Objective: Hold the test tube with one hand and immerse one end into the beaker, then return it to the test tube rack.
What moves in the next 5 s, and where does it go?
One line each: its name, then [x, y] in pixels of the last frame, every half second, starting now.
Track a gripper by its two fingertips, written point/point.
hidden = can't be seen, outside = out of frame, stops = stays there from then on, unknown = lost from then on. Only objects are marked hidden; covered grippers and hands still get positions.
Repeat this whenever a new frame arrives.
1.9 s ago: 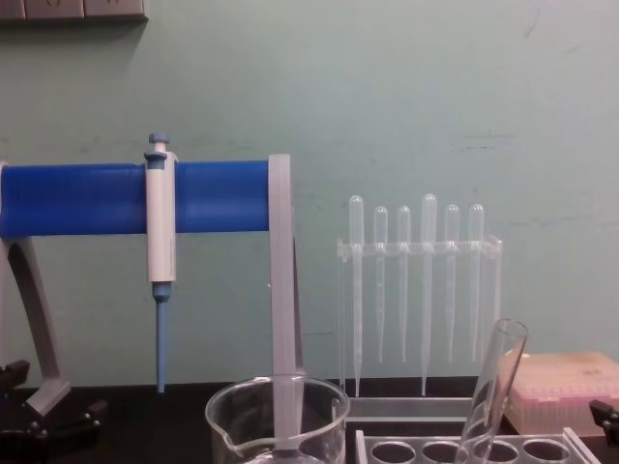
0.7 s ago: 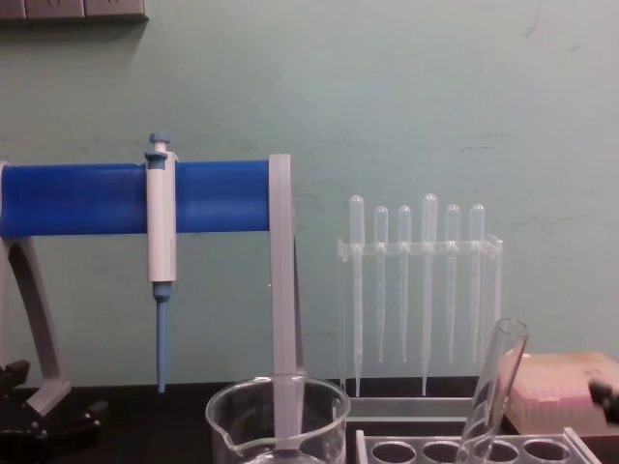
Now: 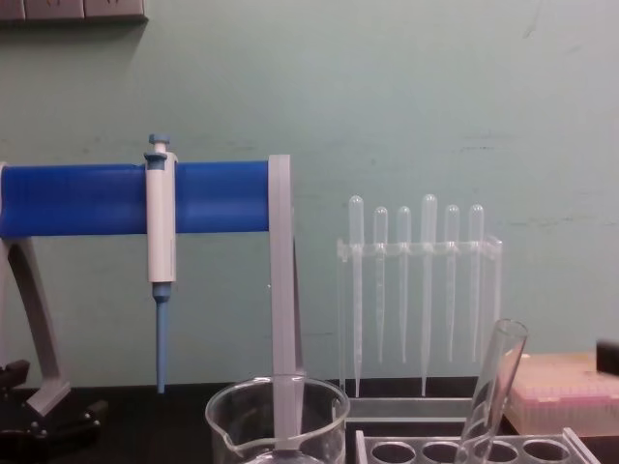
glass test tube: [477, 438] [477, 438] [477, 438] [477, 438] [479, 435] [481, 406] [480, 343] [476, 265] [472, 241] stops
robot's right gripper: [604, 360]/outside [548, 452]/[567, 384] [473, 429]/[497, 366] [457, 421]/[483, 366] [465, 404]/[478, 376] [472, 392]/[479, 378] [469, 304]/[474, 291] [463, 208]/[468, 199] [461, 187]/[466, 179] stops

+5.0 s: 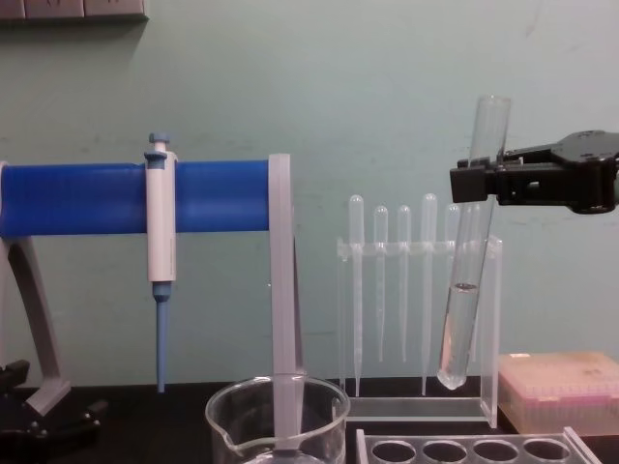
glass test tube: [473, 243] [473, 243] [473, 243] [473, 243] [473, 243] [473, 243] [473, 243] [471, 241] [363, 221] [290, 246] [290, 337]
robot's right gripper: [461, 189]/[466, 181] [461, 189]/[466, 181] [461, 189]/[466, 181] [461, 189]/[466, 181] [461, 189]/[466, 181] [461, 189]/[466, 181] [461, 189]/[466, 181] [460, 188]/[465, 180] [354, 125]/[361, 119] [270, 189]/[279, 180] [271, 285]/[281, 273]

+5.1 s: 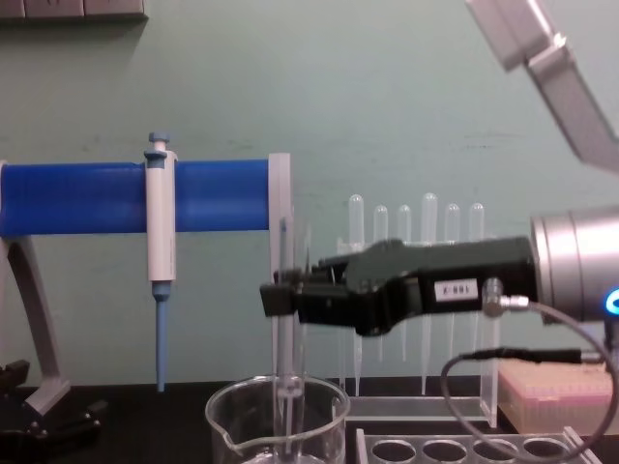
glass test tube: [291, 355] [297, 393] [296, 410] [299, 425] stops
robot's right gripper: [273, 300]/[282, 288] [277, 345]/[286, 332] [277, 363]/[286, 350] [279, 384]/[288, 369] stops

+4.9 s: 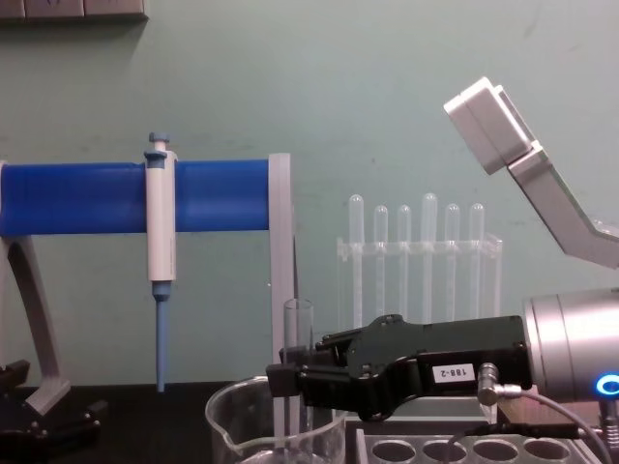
glass test tube: [299, 422] [299, 422] [299, 422] [299, 422] [299, 422] [299, 422] [312, 391] [346, 312] [380, 233] [426, 265] [469, 319]
robot's right gripper: [278, 380]/[288, 366] [278, 380]/[288, 366] [278, 380]/[288, 366] [278, 380]/[288, 366] [278, 380]/[288, 366] [278, 380]/[288, 366] [280, 353]/[289, 339] [292, 225]/[301, 215] [350, 160]/[358, 151] [439, 215]/[444, 204] [454, 266]/[458, 254]

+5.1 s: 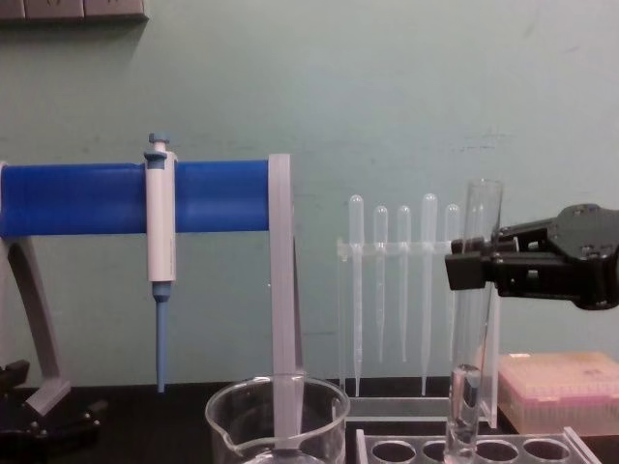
glass test tube: [472, 327] [472, 348] [474, 377] [466, 413] [465, 420] [468, 433] [469, 442] stops
robot's right gripper: [457, 274]/[461, 261] [457, 296]/[461, 283] [459, 326]/[463, 312] [451, 370]/[455, 355] [450, 376]/[454, 361] [443, 385]/[453, 350] [438, 361]/[461, 300] [474, 253]/[516, 218] [564, 271]/outside [561, 321]/outside [553, 345]/outside

